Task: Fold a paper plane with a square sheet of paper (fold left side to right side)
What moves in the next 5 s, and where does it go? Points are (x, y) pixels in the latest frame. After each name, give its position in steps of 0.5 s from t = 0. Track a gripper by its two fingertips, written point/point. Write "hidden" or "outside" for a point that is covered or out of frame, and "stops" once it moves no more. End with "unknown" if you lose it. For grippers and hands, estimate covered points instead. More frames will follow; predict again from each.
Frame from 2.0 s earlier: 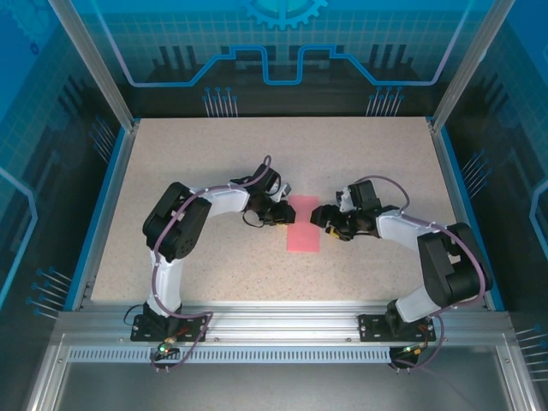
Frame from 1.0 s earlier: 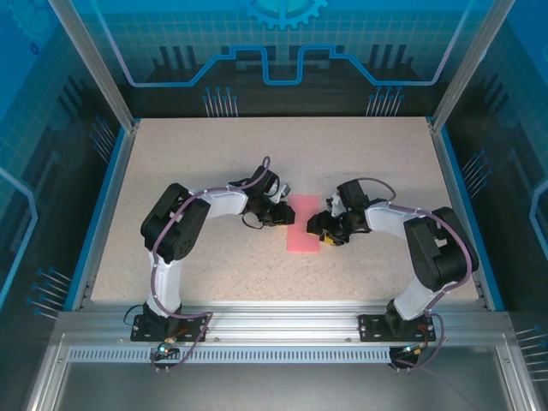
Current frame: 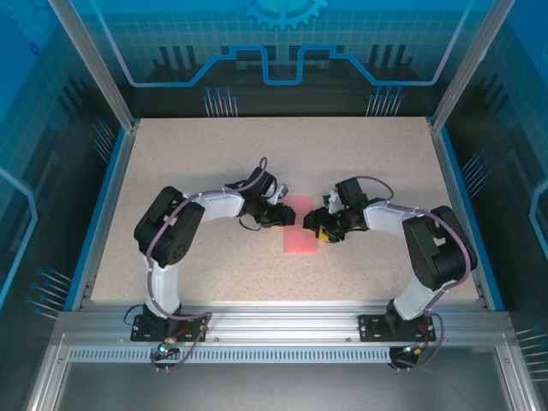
robot's left gripper: (284, 224)/(293, 223) (270, 219)/(287, 225) (290, 234)/(307, 250) (302, 238)/(318, 256) (301, 238)/(311, 249) (305, 242)/(306, 243) (301, 239)/(302, 239) (296, 232)/(296, 232) (289, 234)/(289, 234) (286, 231)/(287, 231) (285, 229)/(285, 229)
robot's right gripper: (303, 228)/(314, 236) (300, 213)/(310, 221) (297, 205)/(307, 212) (297, 205)/(307, 213) (297, 205)/(307, 213) (298, 205)/(308, 214) (311, 193)/(321, 202) (327, 221)/(330, 223) (316, 244)/(316, 244) stops

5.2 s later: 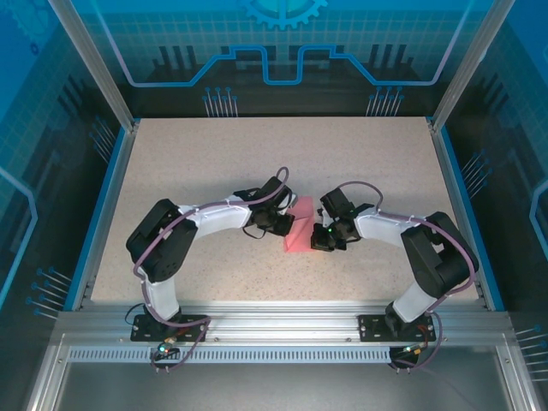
robot's right gripper: (314, 247)/(314, 247) (314, 247)/(314, 247) (314, 247)/(314, 247) (314, 247)/(314, 247) (313, 247)/(313, 247) (306, 229)/(306, 229) (297, 222)/(297, 222) (298, 224)/(298, 224) (301, 228)/(301, 228) stops

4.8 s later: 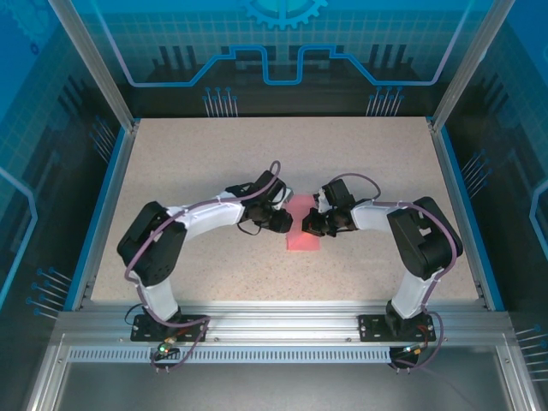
robot's left gripper: (279, 224)/(287, 227) (291, 245)/(297, 246) (291, 246)/(296, 247) (290, 248)/(293, 249) (292, 249)/(292, 249) (292, 249)/(292, 249) (292, 249)/(292, 249) (292, 249)/(292, 249) (293, 248)/(293, 248) stops

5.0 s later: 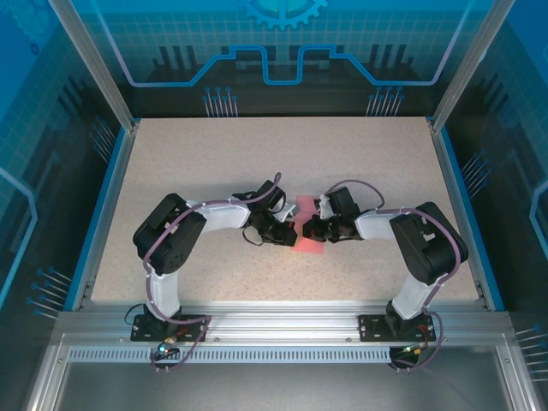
robot's left gripper: (295, 245)/(295, 245) (293, 247)/(293, 247) (294, 247)/(294, 247) (294, 247)/(294, 247) (294, 247)/(294, 247) (294, 247)/(294, 247) (292, 247)/(292, 247) (302, 239)/(302, 239) (304, 242)/(304, 242) (299, 246)/(299, 246) (285, 252)/(285, 252)
robot's right gripper: (303, 234)/(303, 234) (303, 234)/(303, 234) (306, 233)/(306, 233) (314, 229)/(314, 229) (327, 223)/(327, 223) (318, 221)/(318, 221) (313, 230)/(313, 230) stops

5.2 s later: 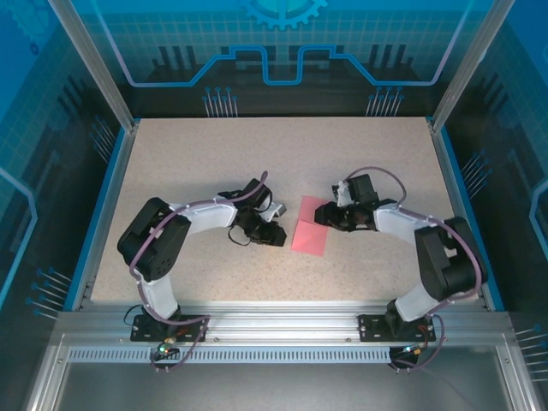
pink paper sheet: (312, 225) (312, 225) (312, 225) (312, 225) (312, 208) (313, 177) (303, 155) (295, 160) (293, 169) (287, 189) (268, 215)
robot's left gripper: (278, 244)/(284, 245) (291, 226)/(299, 227) (299, 226)/(299, 226) (296, 224)/(297, 224) (291, 222)/(297, 223) (260, 199)/(274, 196) (275, 177)/(281, 183) (285, 179)/(287, 182) (285, 181)/(285, 181) (284, 203)/(284, 203) (261, 215)/(261, 215)
robot's right gripper: (315, 219)/(323, 222) (324, 219)/(342, 225) (324, 226)/(343, 233) (313, 226)/(327, 233) (308, 225)/(311, 226) (314, 199)/(314, 199) (306, 164)/(306, 164) (294, 171)/(294, 171) (299, 177)/(300, 174) (332, 192)/(352, 191) (353, 203)/(377, 203)

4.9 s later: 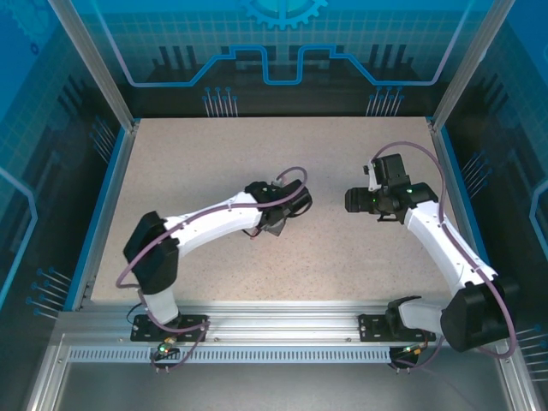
pink paper sheet: (267, 213) (270, 219) (282, 218) (284, 219) (284, 219) (284, 218) (285, 218) (287, 219) (290, 219) stops
robot's left gripper: (262, 217)/(262, 217) (269, 224)/(269, 224) (281, 223)/(292, 226) (273, 205)/(288, 204) (256, 219)/(270, 214) (259, 224)/(272, 218) (264, 227)/(276, 222) (269, 227)/(275, 224) (274, 227)/(274, 227) (276, 226)/(276, 226) (278, 223)/(278, 223)
robot's right gripper: (351, 201)/(375, 202) (354, 206)/(379, 207) (349, 214)/(373, 216) (329, 218)/(343, 220) (302, 205)/(304, 205) (300, 204)/(301, 204) (300, 204)/(301, 204) (300, 204)/(300, 204) (298, 204)/(302, 203) (291, 210)/(304, 205) (277, 247)/(290, 235)

